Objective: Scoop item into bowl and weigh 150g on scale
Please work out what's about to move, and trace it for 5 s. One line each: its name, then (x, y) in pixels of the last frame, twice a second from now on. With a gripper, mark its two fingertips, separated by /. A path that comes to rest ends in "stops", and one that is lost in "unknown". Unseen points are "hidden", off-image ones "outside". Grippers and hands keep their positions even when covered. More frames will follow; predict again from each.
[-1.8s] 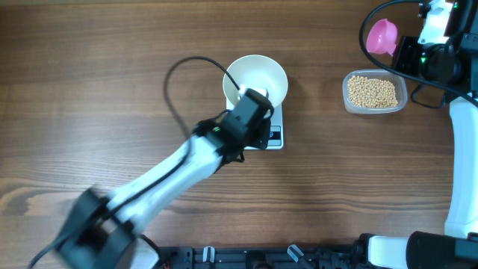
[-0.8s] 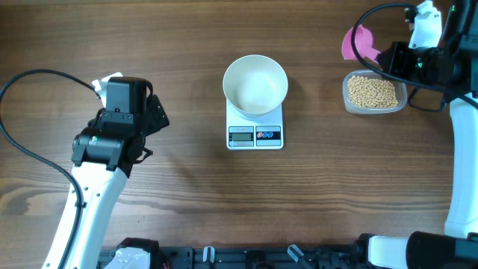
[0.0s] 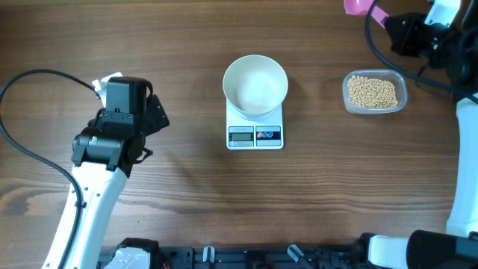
pink measuring scoop: (364, 6) hidden hidden hidden hidden hidden (406, 1) (406, 1) (406, 1) stops
robot's left gripper: (112, 124)/(152, 108) (112, 124)/(152, 108) (112, 124)/(152, 108) (112, 124)/(152, 108) (112, 124)/(152, 108) (112, 124)/(152, 108) (160, 100)/(194, 89) (208, 112)/(239, 107) (247, 124)/(247, 124) (257, 134)/(257, 134) (262, 131)/(262, 131)
robot's right gripper: (388, 22)/(388, 22) (403, 1)/(403, 1) outside outside outside outside (415, 0)/(415, 0) (415, 1)/(415, 1) (414, 3)/(415, 3) (411, 9)/(411, 9) (411, 9)/(412, 9)

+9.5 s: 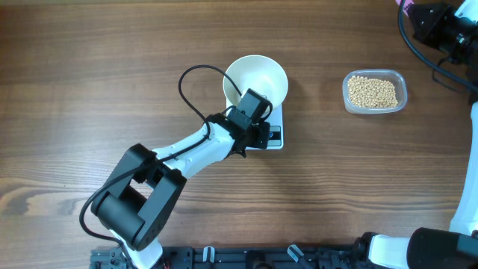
pink measuring scoop: (402, 1) (402, 1) (402, 1) (391, 1) (385, 5) (407, 3) (432, 1) hidden hidden hidden (432, 6)
robot's left gripper: (260, 134)/(260, 134) (260, 134)/(260, 134) (254, 135)/(254, 135) (209, 105)/(248, 109) (136, 117)/(177, 106) stops
robot's right gripper: (411, 9)/(412, 9) (411, 9)/(412, 9) (411, 9)/(412, 9) (410, 12)/(410, 12) (405, 23)/(406, 23) (418, 11)/(418, 11) (447, 12)/(447, 12) (449, 4)/(449, 4) outside outside (441, 10)/(441, 10)

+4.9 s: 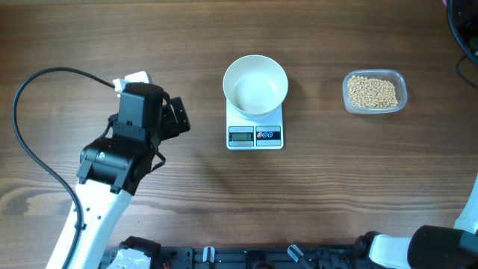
pink measuring scoop: (444, 1) (402, 20) (375, 38) (376, 45) (376, 47) (376, 49) (376, 49) (376, 50) (376, 50) (371, 49) (365, 48)
robot's left gripper: (136, 117)/(177, 106) (136, 117)/(177, 106) (137, 115)/(178, 104) (186, 122)/(221, 128) (195, 126)/(228, 136) (186, 129)/(221, 143) (194, 121)/(229, 134) stops
robot's right gripper: (450, 1)/(451, 1) (405, 34)/(405, 34) (389, 54)/(390, 54) (391, 58)/(391, 58) (391, 59)/(391, 59) (390, 61)/(391, 61) (391, 61)/(391, 61) (391, 61)/(391, 61) (391, 62)/(391, 62) (382, 63)/(382, 63) (379, 61)/(380, 61)

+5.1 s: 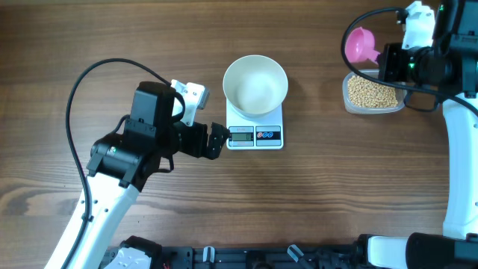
pink measuring scoop: (364, 48) (370, 40) (393, 49) (393, 61) (392, 74) (386, 81) (379, 87) (376, 89) stops
robot's right gripper: (380, 59)/(381, 59) (384, 44)/(384, 44) (404, 62)/(405, 62) (402, 73)/(403, 73) (404, 80)/(405, 80) (399, 91)/(399, 91) (390, 96)/(390, 96) (380, 95)/(380, 95) (387, 96)/(388, 96) (388, 99)/(389, 99) (393, 104)/(394, 104)

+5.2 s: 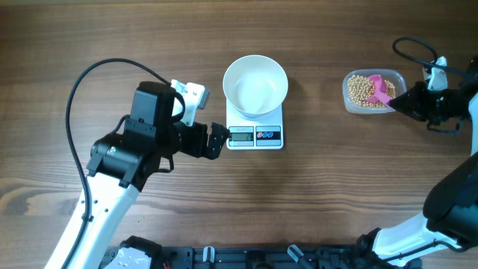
pink measuring scoop: (378, 90) (380, 91) (383, 89) (387, 89) (384, 83) (351, 80) (307, 72) (274, 65) (265, 62) stops
robot's right gripper: (391, 104)/(391, 104) (397, 104)/(397, 104) (400, 106)/(400, 106) (410, 106)/(410, 106) (409, 102)/(409, 102) (382, 100)/(382, 100) (331, 89)/(331, 89) (300, 77)/(300, 77) (288, 75)/(289, 75) stops

